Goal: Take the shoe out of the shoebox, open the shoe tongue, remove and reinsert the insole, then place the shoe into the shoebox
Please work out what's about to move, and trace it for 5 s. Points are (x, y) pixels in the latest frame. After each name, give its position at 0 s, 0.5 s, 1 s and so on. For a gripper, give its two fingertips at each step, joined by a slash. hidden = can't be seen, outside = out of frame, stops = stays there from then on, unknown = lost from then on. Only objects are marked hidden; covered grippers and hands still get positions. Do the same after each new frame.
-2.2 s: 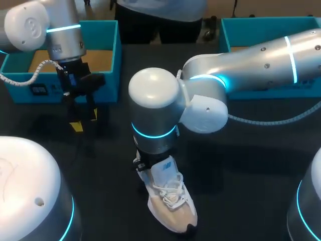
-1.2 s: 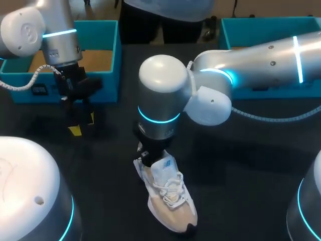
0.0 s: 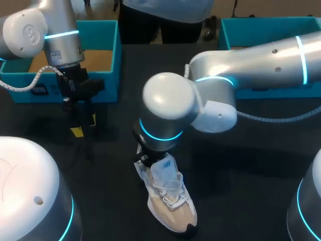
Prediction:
white and beige sneaker: (166, 188) (166, 188) (166, 188) (166, 188) (166, 188) (165, 188) (164, 185) (156, 183) (148, 182) (148, 184) (147, 184)
robot's left gripper: (91, 125)/(81, 136) (92, 125)/(81, 135) (99, 124)/(87, 134) (95, 125)/(84, 135) (92, 125)/(80, 136) (85, 124)/(74, 134) (81, 122)/(71, 132) (80, 121)/(70, 132) (79, 122)/(69, 132) (85, 122)/(73, 132) (90, 122)/(78, 132)
robot's right gripper: (151, 160)/(151, 160) (152, 163)/(152, 163) (159, 178)/(159, 178) (152, 165)/(152, 165) (150, 152)/(150, 152) (147, 146)/(147, 146) (147, 146)/(147, 146) (148, 147)/(148, 147) (149, 149)/(149, 149) (149, 162)/(149, 162) (148, 174)/(148, 174)

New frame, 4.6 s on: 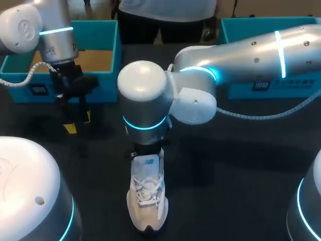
robot's left gripper: (86, 122)/(75, 132) (90, 122)/(78, 132) (83, 123)/(71, 133) (78, 124)/(66, 134) (78, 124)/(66, 134) (83, 124)/(71, 133) (82, 123)/(69, 132) (76, 123)/(64, 133) (77, 123)/(65, 133) (83, 124)/(71, 133) (80, 123)/(69, 133)
robot's right gripper: (149, 165)/(149, 165) (148, 173)/(148, 173) (140, 155)/(140, 155) (139, 155)/(139, 155) (141, 164)/(141, 164) (142, 176)/(142, 176) (142, 155)/(142, 155) (142, 151)/(142, 151) (143, 161)/(143, 161) (145, 170)/(145, 170) (146, 150)/(146, 150)

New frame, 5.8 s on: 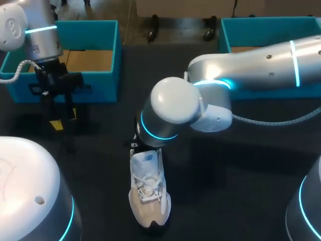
robot's left gripper: (72, 119)/(61, 129) (79, 119)/(67, 128) (87, 120)/(76, 129) (87, 121)/(76, 130) (89, 123)/(78, 133) (90, 122)/(78, 132) (92, 124)/(78, 133) (94, 126)/(79, 135) (95, 125)/(80, 134) (96, 124)/(82, 133) (100, 123)/(85, 131)
robot's right gripper: (141, 151)/(141, 151) (142, 163)/(142, 163) (144, 161)/(144, 161) (150, 156)/(150, 156) (143, 164)/(143, 164) (146, 163)/(146, 163) (152, 153)/(152, 153) (147, 155)/(153, 154) (135, 158)/(161, 153) (133, 161)/(161, 158) (134, 164)/(163, 161)

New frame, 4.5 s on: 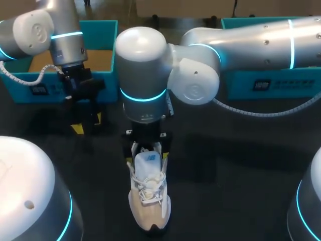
robot's left gripper: (96, 124)/(82, 133) (100, 123)/(85, 131) (102, 123)/(87, 131) (106, 124)/(90, 133) (101, 122)/(84, 132) (98, 122)/(81, 134) (98, 122)/(81, 134) (98, 122)/(81, 134) (98, 122)/(81, 134) (97, 122)/(80, 134) (84, 118)/(64, 131)
robot's right gripper: (133, 161)/(161, 158) (134, 164)/(163, 161) (132, 172)/(162, 168) (133, 179)/(162, 175) (140, 174)/(156, 171) (144, 168)/(151, 166) (147, 164)/(153, 163) (145, 162)/(151, 160) (146, 164)/(152, 163) (149, 153)/(158, 148) (147, 150)/(161, 128)

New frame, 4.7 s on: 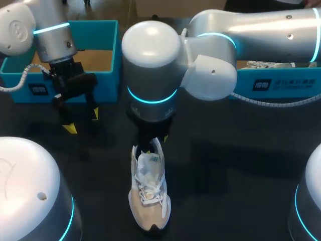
white and beige sneaker: (149, 182) (149, 182) (149, 182) (149, 182) (149, 182) (149, 182) (149, 180) (163, 161) (172, 150) (180, 138) (209, 103)
robot's left gripper: (93, 120)/(75, 132) (77, 114)/(56, 128) (68, 108)/(46, 122) stops
robot's right gripper: (148, 151)/(161, 140) (148, 151)/(157, 126) (152, 148)/(155, 122) (144, 146)/(145, 121) (145, 149)/(146, 125) (150, 149)/(151, 127) (149, 141)/(150, 134) (156, 125)/(156, 122) (168, 105)/(169, 101) (168, 101)/(168, 98) (193, 65)/(193, 62)

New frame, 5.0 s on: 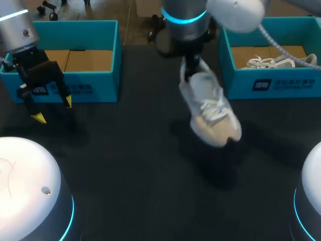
white and beige sneaker: (209, 103) (231, 82) (250, 61) (269, 40) (280, 26) (280, 27) (280, 27) (283, 22) (287, 11) (287, 5) (286, 3)
robot's left gripper: (68, 108)/(46, 122) (68, 108)/(46, 122) (68, 108)/(46, 122) (68, 108)/(46, 122) (68, 108)/(46, 122) (61, 98)/(47, 113) (47, 90)/(47, 105) (29, 80)/(44, 93) (17, 78)/(40, 81) (12, 79)/(36, 74) (15, 78)/(39, 74)
robot's right gripper: (193, 65)/(193, 62) (215, 45)/(215, 42) (220, 35)/(219, 32) (249, 4)/(248, 1) outside outside outside outside outside outside outside

